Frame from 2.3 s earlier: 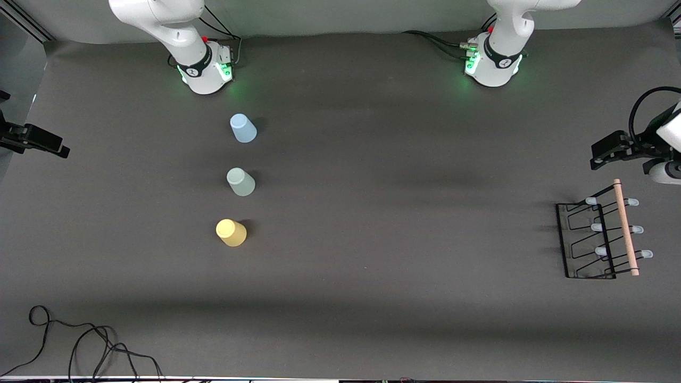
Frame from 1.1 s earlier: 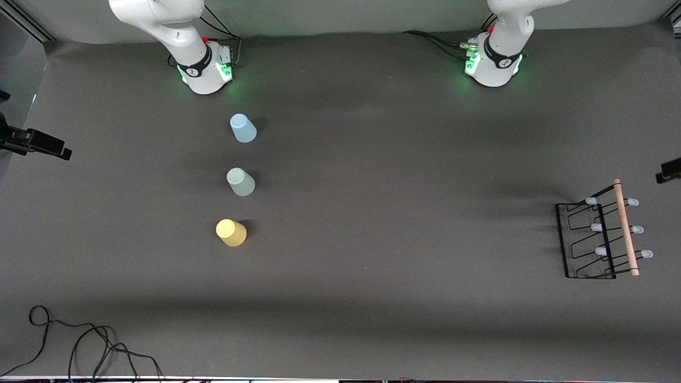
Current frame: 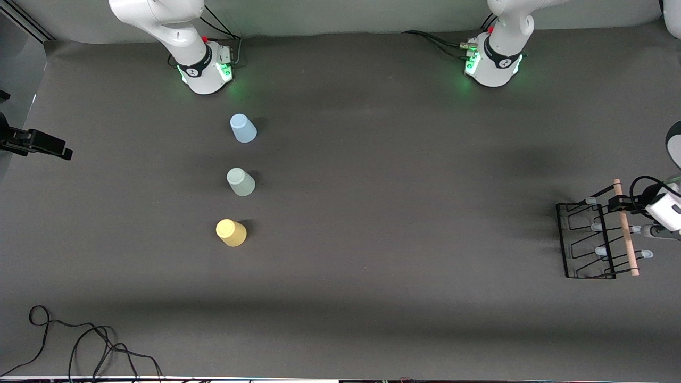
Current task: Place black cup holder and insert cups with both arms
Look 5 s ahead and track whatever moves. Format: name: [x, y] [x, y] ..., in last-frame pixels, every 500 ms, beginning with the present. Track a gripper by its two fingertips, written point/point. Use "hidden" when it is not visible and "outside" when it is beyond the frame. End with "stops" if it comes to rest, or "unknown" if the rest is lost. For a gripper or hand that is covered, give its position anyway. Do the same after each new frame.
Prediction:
black wire cup holder with wooden handle: [602, 234] [600, 235] [579, 224] [508, 204] [431, 192] [390, 187] [349, 182] [339, 181] stops
robot's left gripper: [609, 208]/[632, 210] [610, 208]/[616, 208] [600, 196]/[607, 197] [513, 174]/[519, 173] [411, 154]/[416, 155] [343, 148]/[348, 148] [334, 149]/[339, 149] [321, 151]/[348, 151] [396, 161]/[435, 159] [524, 177]/[567, 172] [599, 146]/[643, 144]
robot's right gripper: [30, 152]/[69, 156] [30, 152]/[69, 156] [30, 152]/[69, 156] [30, 152]/[70, 156] [30, 152]/[70, 156] [30, 152]/[70, 156] [30, 152]/[70, 156] [30, 152]/[70, 156] [38, 155]/[76, 159] [103, 178]/[135, 185] [177, 178]/[204, 186]

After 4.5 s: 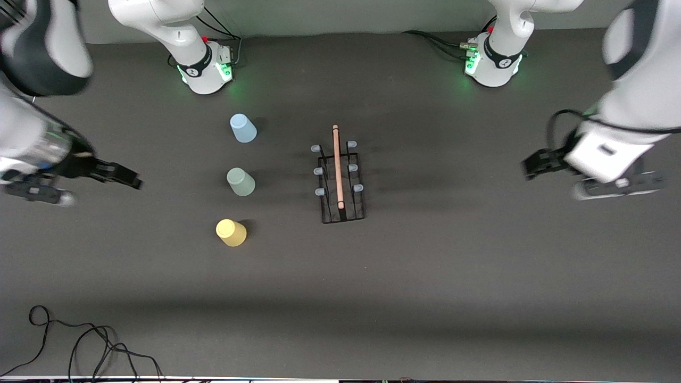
pale green cup: [240, 182] [240, 182] [240, 182] [240, 182] [240, 182] [242, 182] [258, 167] [286, 148] [307, 144] [315, 151] [317, 155]
robot's left gripper: [529, 176]/[571, 171] [599, 146]/[643, 144] [595, 145]/[640, 144] [596, 145]/[641, 144] [602, 148]/[646, 146] [604, 149]/[648, 146] [602, 152]/[646, 150] [600, 152]/[644, 149] [597, 148]/[641, 146] stops
robot's right gripper: [107, 179]/[138, 185] [179, 177]/[206, 186] [205, 179]/[230, 187] [215, 176]/[239, 184] [224, 176]/[248, 183] [231, 177]/[248, 182] [234, 162]/[252, 170] [283, 136]/[300, 145] [299, 134]/[316, 144] [302, 142]/[323, 154] [279, 147]/[305, 162]

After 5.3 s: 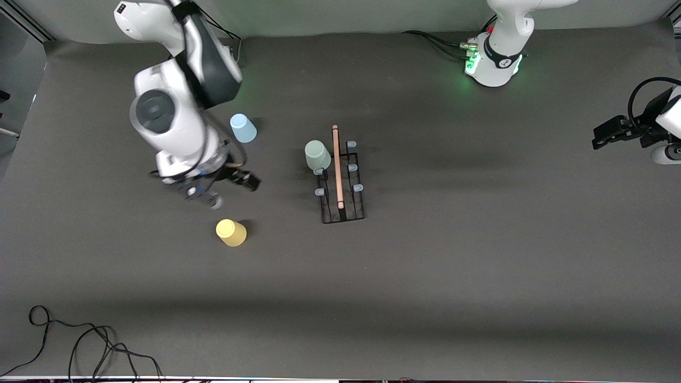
yellow cup: [231, 232] [231, 232] [231, 232] [231, 232] [242, 227] [274, 211] [309, 192] [320, 191] [322, 197] stops
robot's right gripper: [224, 176]/[253, 187] [198, 206]/[225, 215] [211, 217]/[235, 227] [220, 222]/[237, 229] [230, 215]/[246, 222] [265, 196]/[281, 207] [302, 177]/[318, 188] [312, 176]/[329, 188] [276, 176]/[303, 194] [156, 157]/[192, 167] [106, 151]/[144, 160]

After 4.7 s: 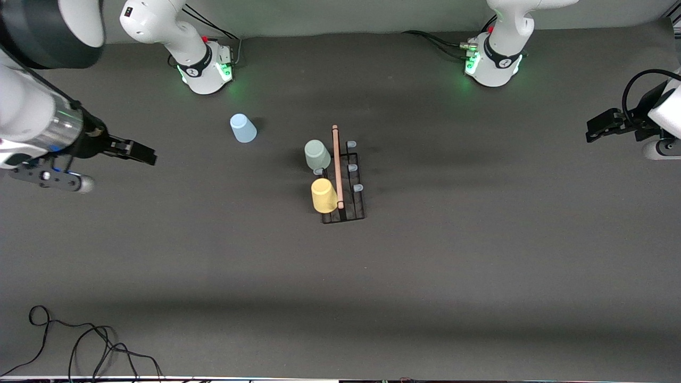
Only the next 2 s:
robot's right gripper: [115, 152]/[153, 160] [95, 153]/[132, 162] [77, 155]/[115, 160] [64, 153]/[103, 155] [73, 152]/[112, 152]

